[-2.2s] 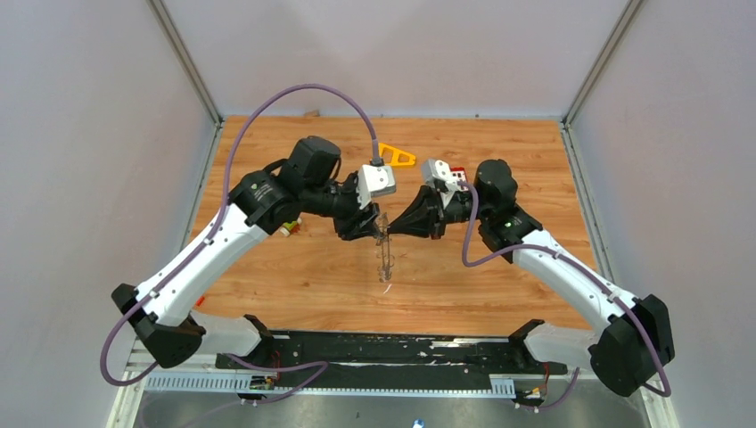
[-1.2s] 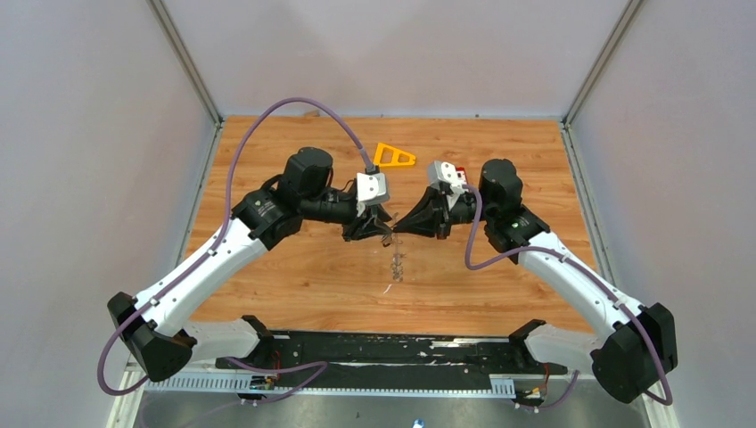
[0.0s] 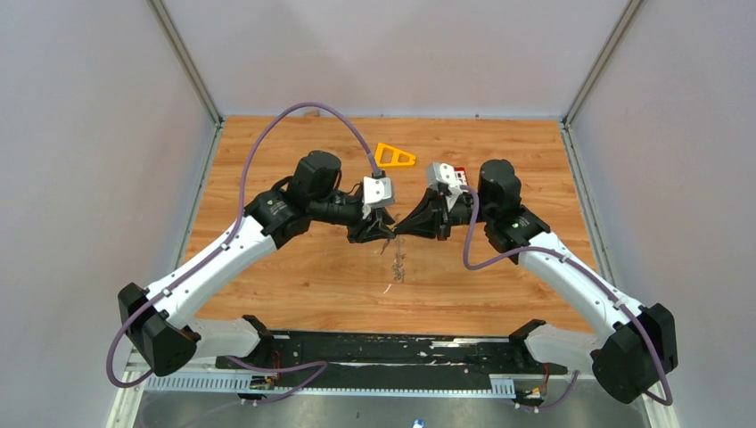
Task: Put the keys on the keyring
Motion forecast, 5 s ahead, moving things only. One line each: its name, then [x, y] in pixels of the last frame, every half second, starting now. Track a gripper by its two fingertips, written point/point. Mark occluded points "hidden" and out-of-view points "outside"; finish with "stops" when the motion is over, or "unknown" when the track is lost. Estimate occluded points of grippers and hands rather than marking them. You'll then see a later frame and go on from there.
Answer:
large wire keyring with keys: [398, 249] [394, 249] [395, 249] [396, 248] [396, 246] [391, 246] [385, 245] [386, 249] [383, 248] [388, 250] [393, 250]
robot's left gripper: [395, 225]/[395, 236] [386, 211]/[389, 238] [386, 217]/[388, 233] [394, 225]/[394, 229] [394, 229]/[394, 229] [384, 224]/[384, 224] [378, 225]/[378, 225] [381, 231]/[381, 231] [383, 232]/[383, 232] [385, 234]/[385, 234] [379, 228]/[382, 243]

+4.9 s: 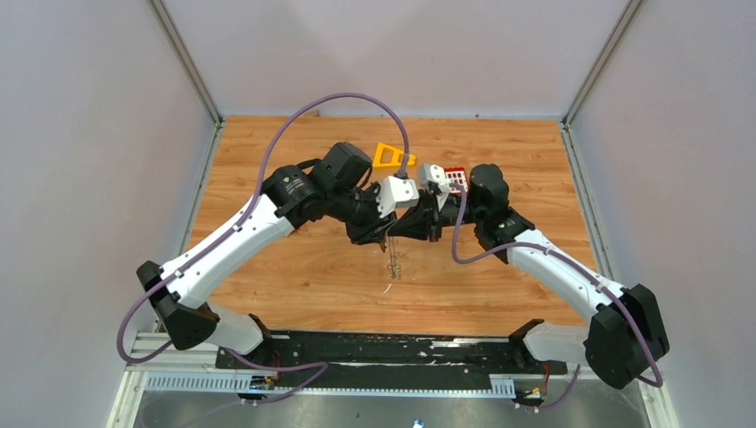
robot's left gripper: [383, 230]/[385, 241] [379, 224]/[381, 234] [389, 231]/[390, 234] [391, 235]/[391, 235] [388, 234]/[389, 237] [388, 239]/[388, 239] [390, 241]/[390, 241] [391, 241]/[391, 241] [390, 241]/[390, 241] [394, 243]/[394, 244] [394, 235]/[394, 243]

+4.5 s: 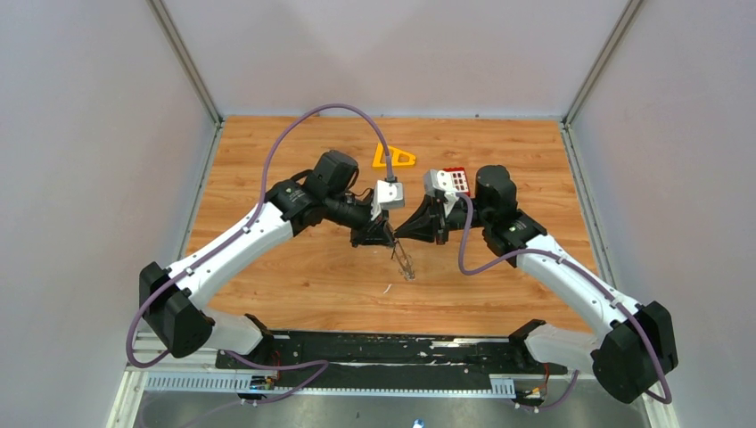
large wire keyring with keys: [402, 253] [398, 252] [394, 251] [393, 251] [392, 250] [390, 247] [385, 245] [380, 249] [386, 252] stops
dark-headed key: [393, 251] [390, 248] [387, 246] [386, 245] [385, 243] [384, 240] [380, 238] [375, 241] [379, 247] stops
robot's left gripper: [394, 243]/[394, 244] [394, 234]/[394, 243] [387, 226]/[386, 246] [393, 228]/[393, 237] [394, 233]/[394, 235] [390, 233]/[390, 233] [384, 227]/[384, 227] [378, 232]/[378, 232] [382, 241]/[382, 241] stops
robot's right gripper: [394, 233]/[393, 232] [394, 232]/[394, 231] [394, 232]/[393, 231] [393, 232]/[393, 231] [393, 232]/[393, 231] [394, 233]/[393, 227] [393, 231]/[393, 217] [392, 230]/[392, 217] [389, 232]/[388, 222] [388, 233]/[387, 225] [392, 231]/[391, 219]

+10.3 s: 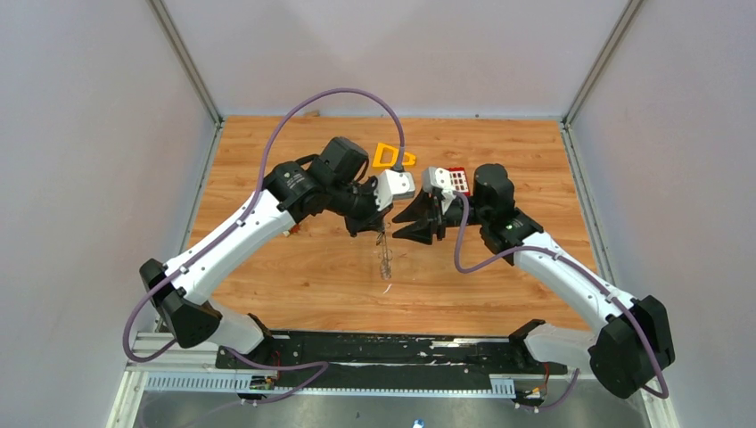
large wire keyring with keys: [385, 248] [385, 252] [386, 248] [387, 250] [387, 252] [386, 252] [388, 253] [394, 250] [397, 250] stops
robot's left gripper: [383, 229]/[383, 229] [382, 235]/[382, 235] [383, 237]/[383, 237] [383, 237]/[383, 237] [384, 238]/[384, 238] [384, 238]/[384, 238] [383, 233]/[385, 240] [379, 232]/[381, 244] [391, 242]/[391, 244] [392, 242]/[392, 242] [394, 237]/[394, 237]

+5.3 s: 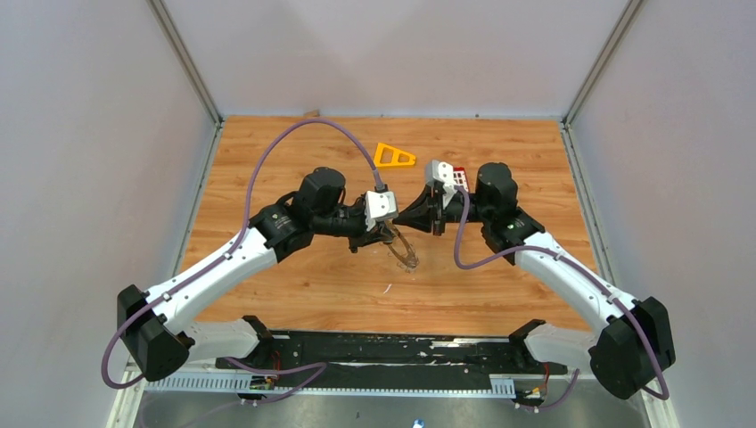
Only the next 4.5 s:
robot's left gripper: [393, 237]/[393, 237] [391, 230]/[391, 230] [389, 230]/[389, 230] [385, 232]/[385, 232] [383, 235]/[383, 237] [382, 232]/[383, 240] [388, 227]/[389, 234] [390, 231]/[390, 231] [387, 220]/[387, 220] [383, 226]/[383, 226]

